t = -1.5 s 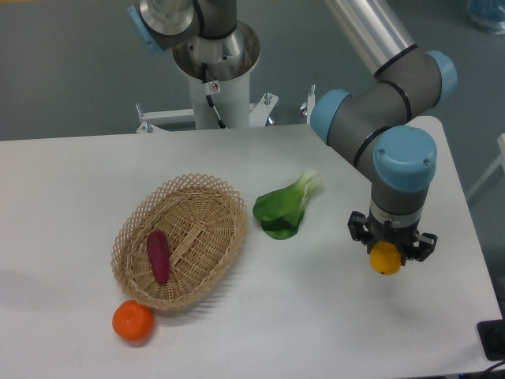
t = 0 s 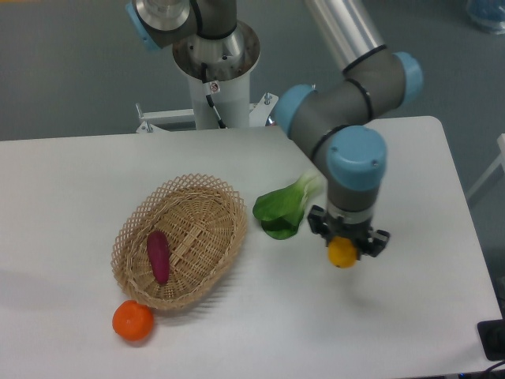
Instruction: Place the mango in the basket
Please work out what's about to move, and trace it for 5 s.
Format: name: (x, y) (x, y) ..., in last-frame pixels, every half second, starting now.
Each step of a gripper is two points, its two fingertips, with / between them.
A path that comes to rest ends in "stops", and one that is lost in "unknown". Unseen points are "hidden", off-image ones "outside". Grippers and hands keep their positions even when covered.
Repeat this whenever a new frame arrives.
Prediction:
yellow mango: (347, 240) (290, 231) (241, 227) (200, 226) (196, 233) stops
gripper: (355, 254)/(336, 246) (297, 250)/(280, 241) (232, 247)/(217, 236) (201, 243)/(187, 230) (201, 246)/(174, 219) (212, 246)/(183, 220) (266, 255)/(230, 232) (332, 261)/(289, 242) (386, 247)/(341, 227) (394, 249)/(349, 230) (390, 250)/(345, 230)

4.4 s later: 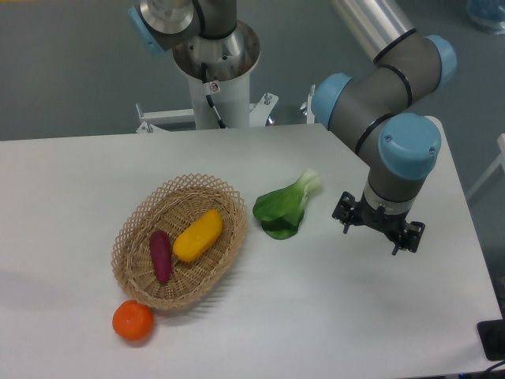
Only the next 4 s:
gripper: (394, 249)/(349, 230) (391, 249)/(346, 229) (386, 252)/(342, 232) (387, 251)/(343, 231) (390, 249)/(346, 229) (401, 247)/(356, 227) (399, 248)/(355, 228) (402, 246)/(358, 225) (403, 245)/(359, 224)

